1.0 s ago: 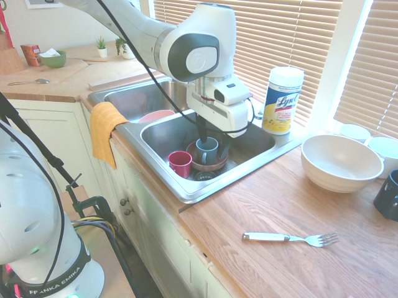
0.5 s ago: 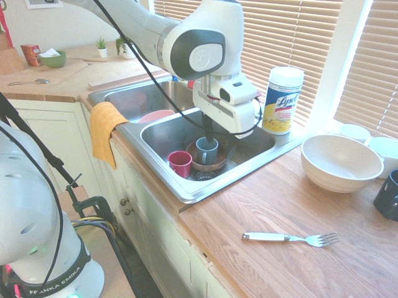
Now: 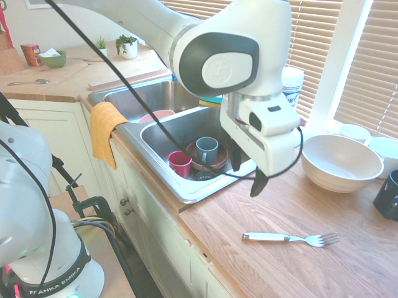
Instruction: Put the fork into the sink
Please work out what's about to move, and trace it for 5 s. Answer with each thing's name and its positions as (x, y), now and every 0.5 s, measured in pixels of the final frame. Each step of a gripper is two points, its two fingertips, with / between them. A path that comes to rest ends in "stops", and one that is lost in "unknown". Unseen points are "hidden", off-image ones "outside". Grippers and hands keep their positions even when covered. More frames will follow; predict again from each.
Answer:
fork with white handle: (290, 238) (290, 238) (290, 238) (290, 238) (292, 236) (300, 221) (301, 123) (233, 108) (217, 145) (210, 162) (206, 173)
gripper: (254, 185)/(236, 163) (267, 229)/(255, 200) (265, 243)/(259, 213) (265, 243)/(260, 216) (266, 238)/(263, 223) (275, 232)/(274, 228) (282, 117)/(282, 116) (224, 112)/(224, 112) (206, 147)/(206, 147) (202, 165)/(201, 165) (196, 175)/(196, 174)

